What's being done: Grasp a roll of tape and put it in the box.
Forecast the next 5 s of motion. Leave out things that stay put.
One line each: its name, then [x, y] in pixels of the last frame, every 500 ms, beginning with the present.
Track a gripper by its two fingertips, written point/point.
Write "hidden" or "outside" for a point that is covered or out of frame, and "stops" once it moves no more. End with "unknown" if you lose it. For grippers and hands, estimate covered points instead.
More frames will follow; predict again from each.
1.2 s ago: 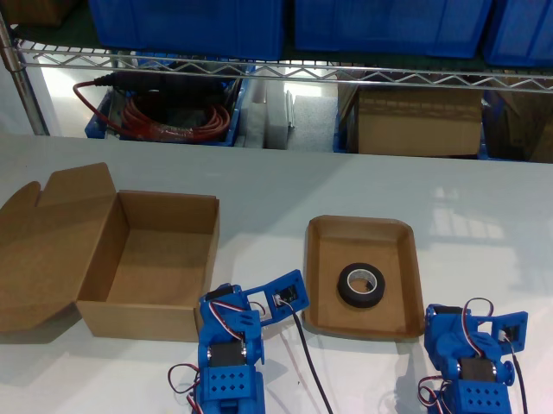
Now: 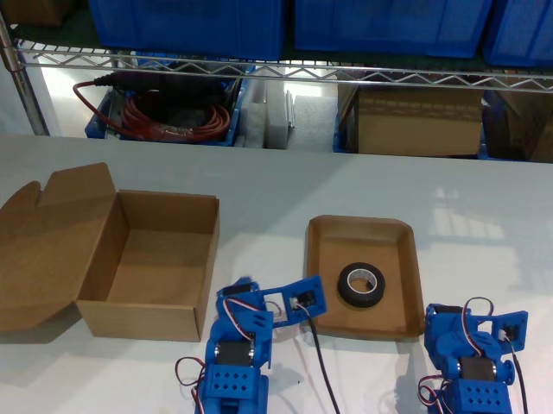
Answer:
black tape roll: [361, 285] [361, 285] [361, 285] [361, 285] [361, 288] [361, 292] hidden hidden [152, 283] stops
left gripper: [241, 282]/[250, 279] [317, 246]/[327, 242] [333, 267]/[353, 273] [335, 280]/[359, 288] [344, 282]/[357, 287] [301, 255]/[313, 259] [193, 229]/[205, 227] [149, 242]/[168, 235] [174, 234]/[194, 228] [227, 246]/[237, 244] [239, 286]/[249, 284]

